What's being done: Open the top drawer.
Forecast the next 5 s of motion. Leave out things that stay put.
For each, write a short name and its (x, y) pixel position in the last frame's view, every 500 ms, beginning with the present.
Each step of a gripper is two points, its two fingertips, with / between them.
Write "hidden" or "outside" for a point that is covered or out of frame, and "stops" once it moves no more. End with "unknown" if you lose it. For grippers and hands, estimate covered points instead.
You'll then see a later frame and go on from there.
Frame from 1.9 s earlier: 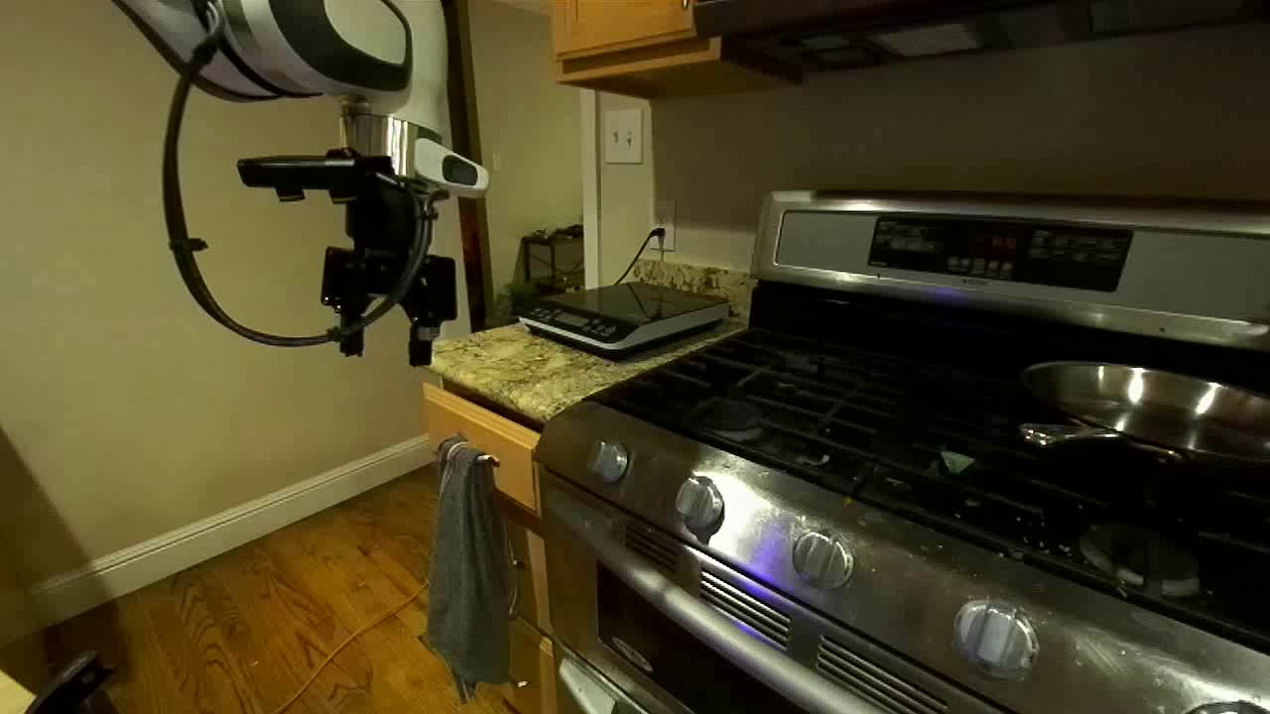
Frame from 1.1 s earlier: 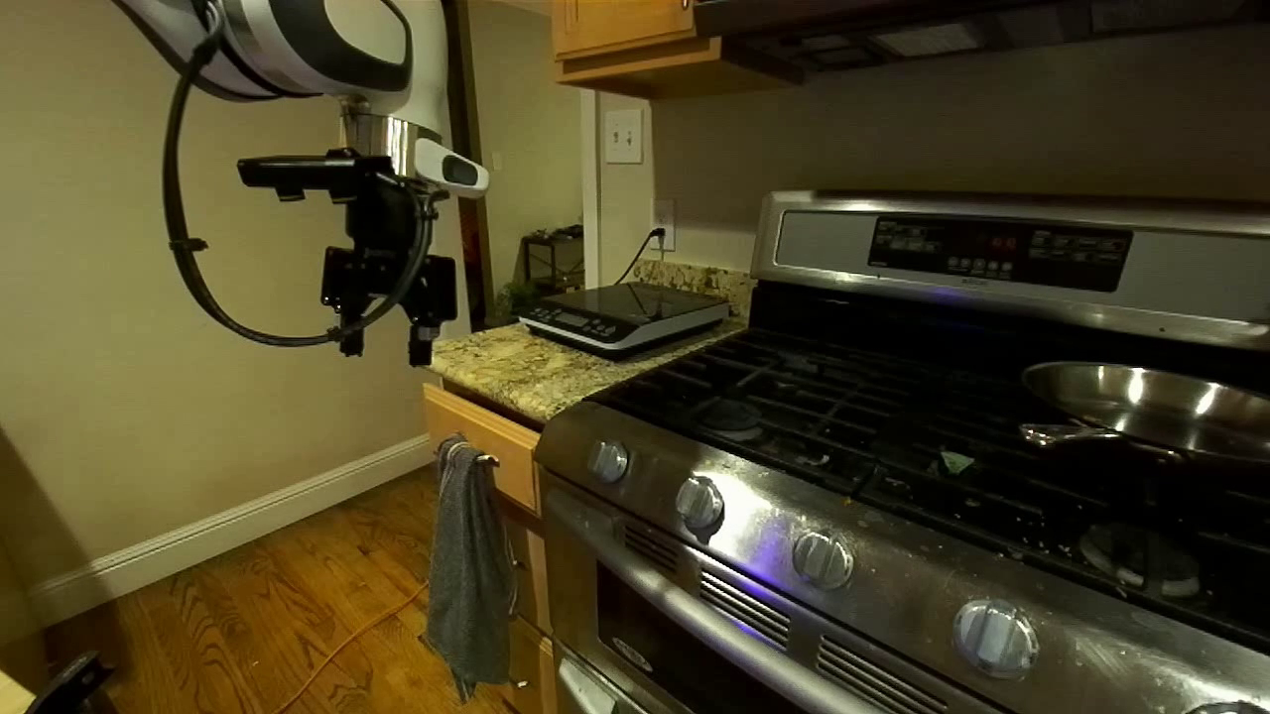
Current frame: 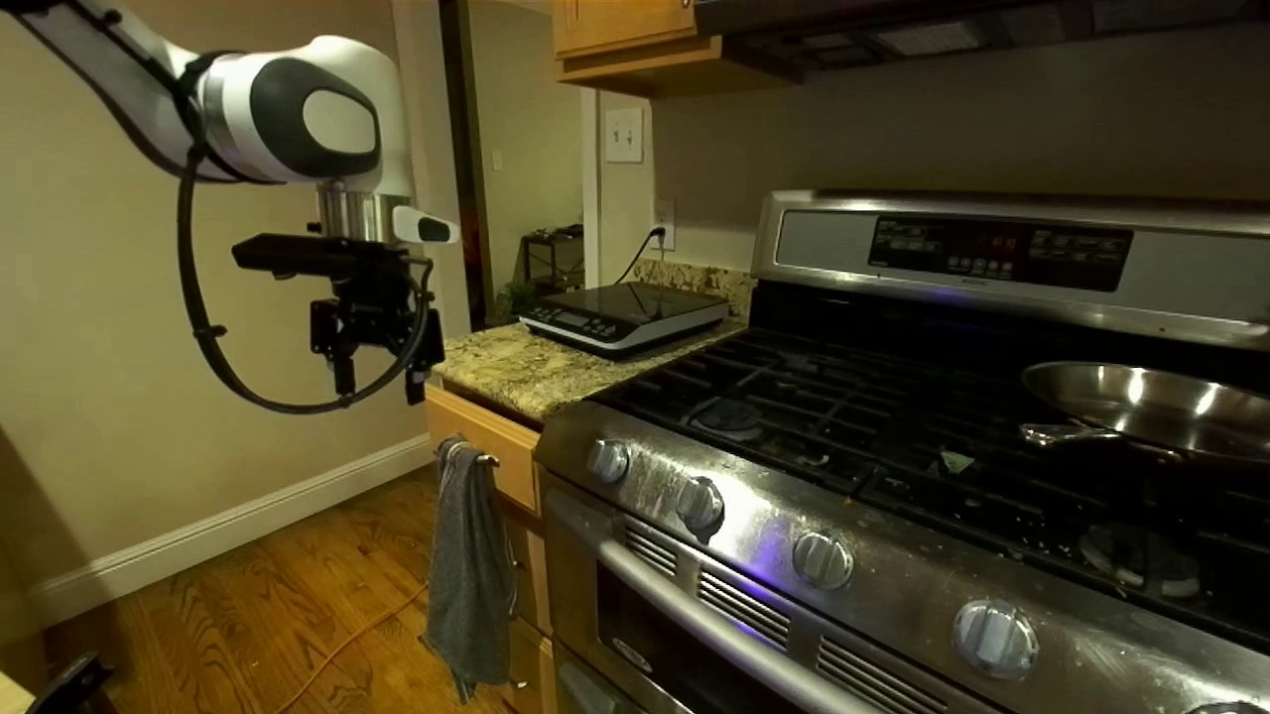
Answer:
gripper: (416, 401)/(352, 393) (390, 409)/(321, 406) (392, 410)/(324, 407) (404, 420)/(337, 426) (403, 428)/(336, 437) (408, 427)/(342, 441) (409, 435)/(347, 455) (421, 433)/(362, 456) (423, 431)/(364, 454) (437, 442)/(383, 469) (448, 430)/(401, 464)

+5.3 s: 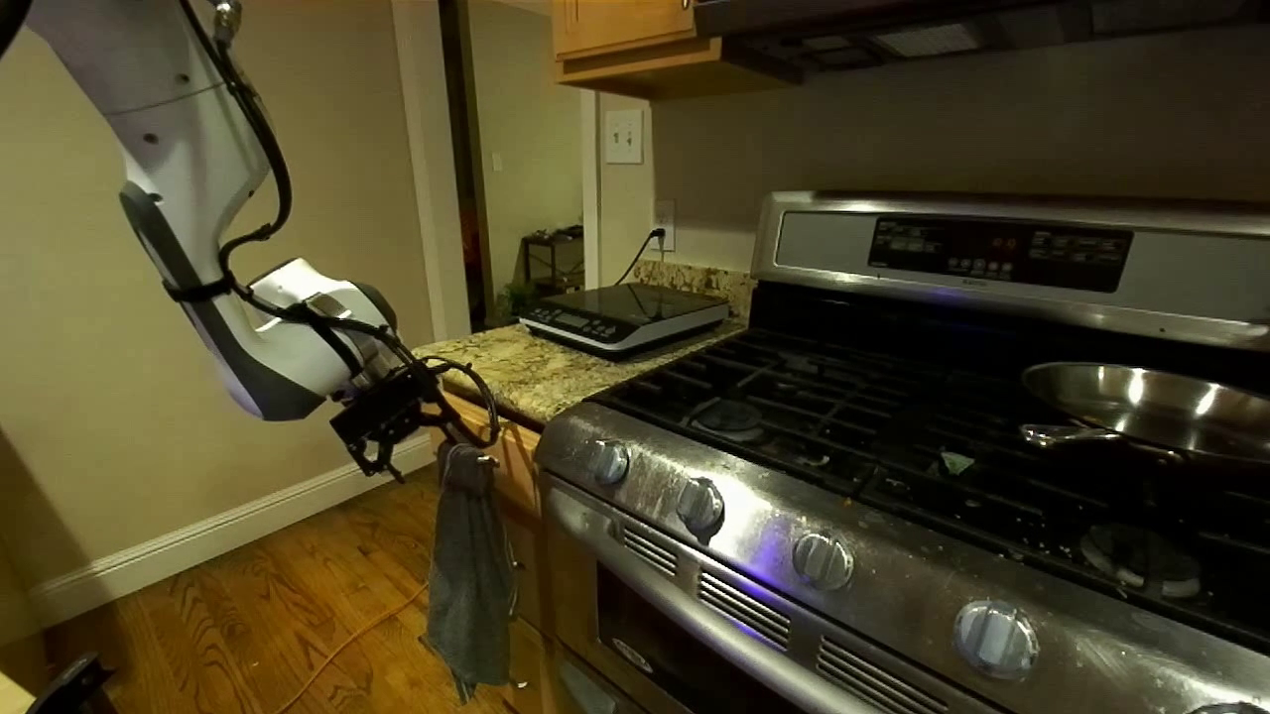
wooden drawer: (482, 444) (482, 444) (482, 444) (482, 444) (482, 444) (482, 444) (482, 444) (480, 447) (476, 450) (475, 452) (464, 463)
gray towel: (468, 571) (468, 571) (468, 571) (468, 571) (467, 573) (464, 577) (464, 577) (457, 582) (451, 588) (451, 589) (427, 599)
gripper: (450, 442)/(403, 478) (464, 430)/(423, 470) (466, 438)/(425, 478) (472, 446)/(431, 486) (472, 450)/(447, 474) (471, 452)/(462, 461) (471, 452)/(461, 461) (460, 457)/(450, 467) (455, 459)/(445, 469) (454, 459)/(445, 468) (431, 469)/(421, 479)

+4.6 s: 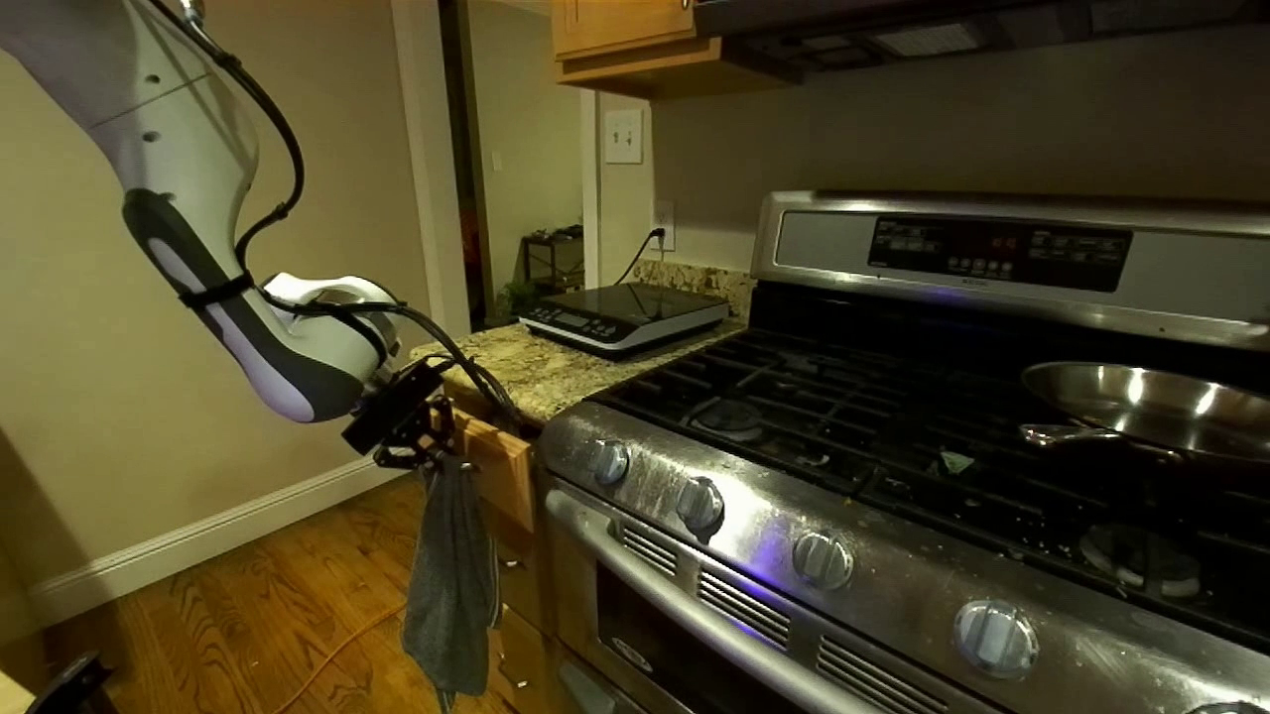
wooden drawer: (474, 452) (461, 465) (444, 476) (431, 484) (431, 484) (431, 484) (431, 484) (431, 484) (429, 486) (409, 496) (395, 502)
gray towel: (450, 589) (421, 602) (388, 610) (362, 616) (363, 615) (363, 615) (363, 615) (363, 615) (360, 617) (329, 630) (302, 639)
gripper: (453, 459)/(444, 468) (421, 473)/(411, 483) (371, 495)/(360, 505) (352, 497)/(320, 526) (324, 459)/(267, 507) (324, 425)/(268, 473) (365, 416)/(311, 462) (371, 435)/(314, 477) (370, 463)/(310, 505) (340, 478)/(275, 520) (280, 499)/(204, 543)

